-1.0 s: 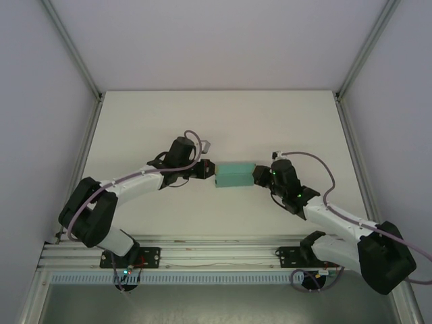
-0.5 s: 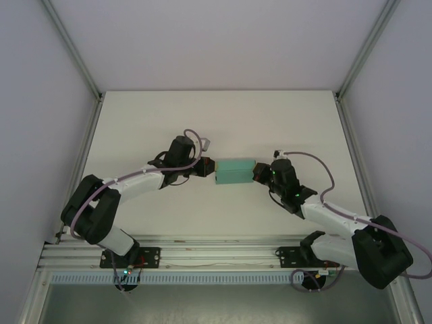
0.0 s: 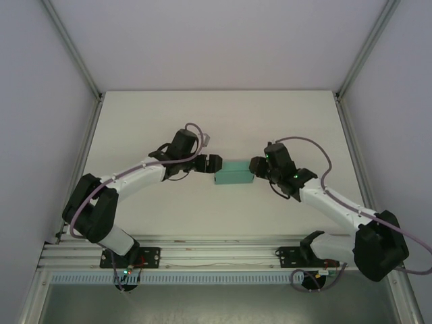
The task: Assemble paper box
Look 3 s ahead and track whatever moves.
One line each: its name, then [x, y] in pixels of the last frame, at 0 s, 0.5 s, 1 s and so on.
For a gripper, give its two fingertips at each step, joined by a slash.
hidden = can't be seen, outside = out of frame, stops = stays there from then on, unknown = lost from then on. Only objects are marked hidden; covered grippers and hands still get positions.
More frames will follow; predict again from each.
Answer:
teal paper box: [234, 172] [234, 172] [234, 168] [235, 161] [233, 167] [233, 174] [233, 173]
robot's left gripper: [207, 160]/[222, 164] [191, 143]/[213, 148] [155, 159]/[178, 156] [148, 158]/[173, 156] [147, 159]/[171, 157] [147, 159]/[172, 157] [138, 154]/[163, 150]
robot's right gripper: [249, 163]/[256, 163] [233, 163]/[250, 145] [234, 182]/[231, 160] [229, 169]/[228, 157] [230, 170]/[228, 153] [232, 191]/[227, 168] [245, 158]/[259, 137]

